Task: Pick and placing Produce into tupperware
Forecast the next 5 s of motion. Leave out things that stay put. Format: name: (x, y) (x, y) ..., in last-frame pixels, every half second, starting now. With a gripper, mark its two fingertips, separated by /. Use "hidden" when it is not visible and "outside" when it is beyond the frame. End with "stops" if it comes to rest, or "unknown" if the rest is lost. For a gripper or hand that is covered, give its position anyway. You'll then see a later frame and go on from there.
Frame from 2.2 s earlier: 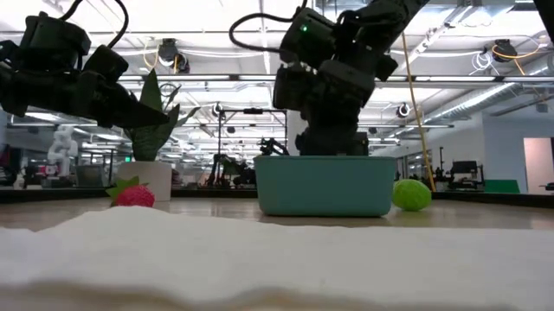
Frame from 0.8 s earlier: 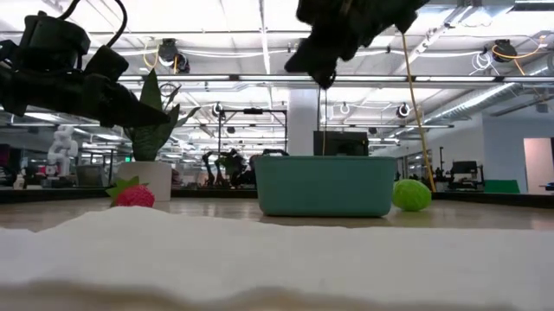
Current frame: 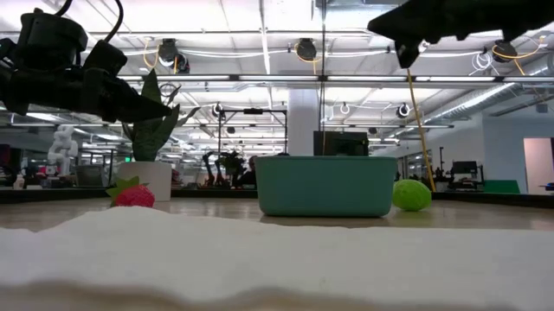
robot's left gripper: (173, 111)/(172, 110) (173, 109)/(171, 108) (173, 111)/(171, 110) (173, 116)/(171, 114) (174, 85)/(170, 83) (175, 75)/(169, 72) (187, 86)/(178, 84) (182, 107)/(171, 104) (167, 137)/(146, 128) (184, 148)/(133, 138) (178, 187)/(125, 183)
robot's right gripper: (366, 27)/(366, 27) (393, 45)/(393, 45) (396, 67)/(396, 67) (397, 69)/(397, 69) (397, 74)/(397, 74) (397, 77)/(397, 77) (397, 82)/(397, 82) (398, 84)/(398, 84) (398, 85)/(398, 85) (398, 87)/(398, 87) (400, 90)/(400, 90)

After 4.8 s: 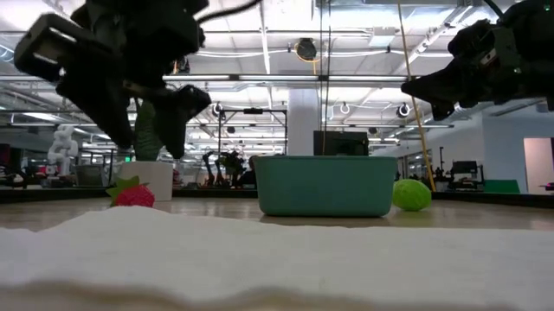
red toy strawberry: (132, 194) (132, 194) (131, 193) (130, 192) (146, 173) (174, 130) (190, 111) (208, 101) (247, 95) (287, 115) (293, 119)
robot's left gripper: (185, 156)/(135, 147) (165, 213)/(108, 212) (161, 218)/(117, 219) (155, 217)/(126, 218) (156, 192)/(129, 192) (190, 142)/(169, 139) (205, 117)/(189, 114) (215, 118)/(205, 113) (269, 80)/(260, 71) (296, 124)/(287, 117) (303, 129)/(294, 118)

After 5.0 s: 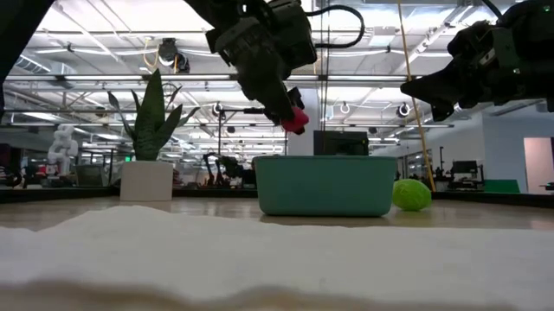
red toy strawberry: (293, 119) (319, 115) (325, 143) hidden hidden hidden hidden hidden hidden hidden hidden
robot's left gripper: (303, 129)/(294, 118) (327, 124)/(321, 113) (332, 151)/(329, 139) (335, 174)/(333, 163) (335, 196)/(333, 187) (334, 201)/(332, 193) (335, 202)/(331, 193) (338, 185)/(333, 173) (333, 157)/(328, 149) (329, 154)/(329, 154) (314, 126)/(314, 126)

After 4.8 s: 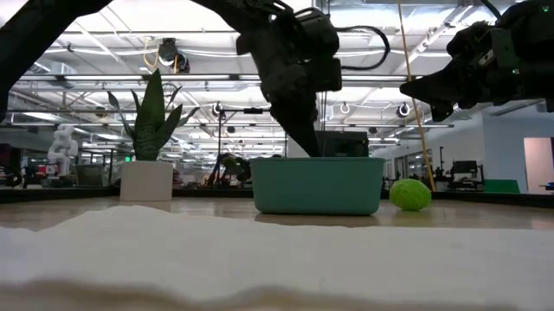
robot's left gripper: (320, 156)/(320, 156) (296, 70)/(296, 70) (248, 10)/(248, 10) (231, 19)/(231, 19) (203, 38)/(203, 38) (191, 64)/(191, 64) (181, 68)/(181, 68) (181, 69)/(181, 69) (181, 72)/(181, 72) stops
robot's right gripper: (399, 92)/(399, 92) (399, 95)/(399, 95) (399, 95)/(399, 95) (399, 94)/(399, 94) (399, 94)/(399, 94) (399, 94)/(399, 94) (399, 91)/(399, 91) (390, 78)/(390, 78) (372, 81)/(372, 81) (374, 95)/(374, 95) (386, 119)/(387, 119)

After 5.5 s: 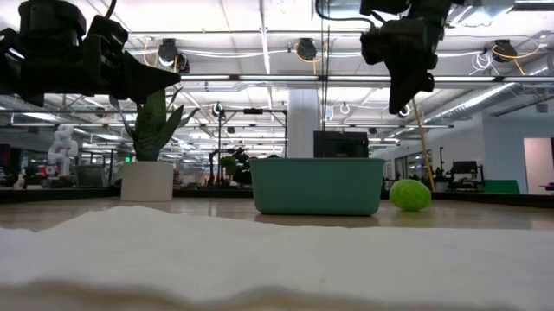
green lime: (410, 195) (410, 195) (410, 195) (410, 195) (410, 195) (410, 195) (410, 195) (412, 195) (409, 195) (402, 182) (389, 154)
robot's right gripper: (393, 114)/(393, 114) (399, 135)/(399, 136) (396, 136)/(397, 136) (399, 131)/(408, 138) (403, 149)/(418, 158) (399, 167)/(417, 177) (401, 186)/(421, 195) (405, 193)/(424, 202) (401, 191)/(414, 200) (395, 180)/(408, 190) (384, 150)/(395, 162)

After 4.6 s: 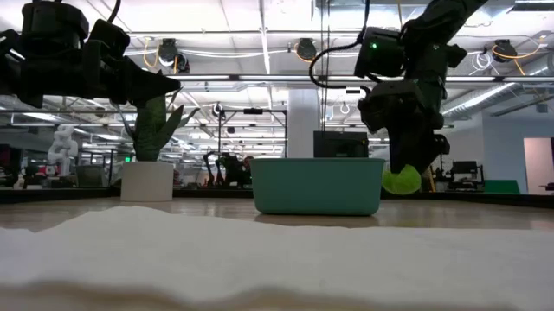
green lime: (401, 179) (386, 148) (364, 119) (354, 86) (338, 105) (330, 108) (321, 112) (322, 133) (336, 157) (336, 166) (334, 170)
robot's right gripper: (395, 175)/(407, 186) (381, 144)/(392, 156) (360, 115)/(371, 128) (351, 79)/(361, 94) (335, 97)/(344, 113) (317, 95)/(323, 111) (322, 103)/(322, 121) (330, 126)/(323, 144) (350, 150)/(338, 165) (354, 166)/(338, 178) (348, 166)/(331, 178)

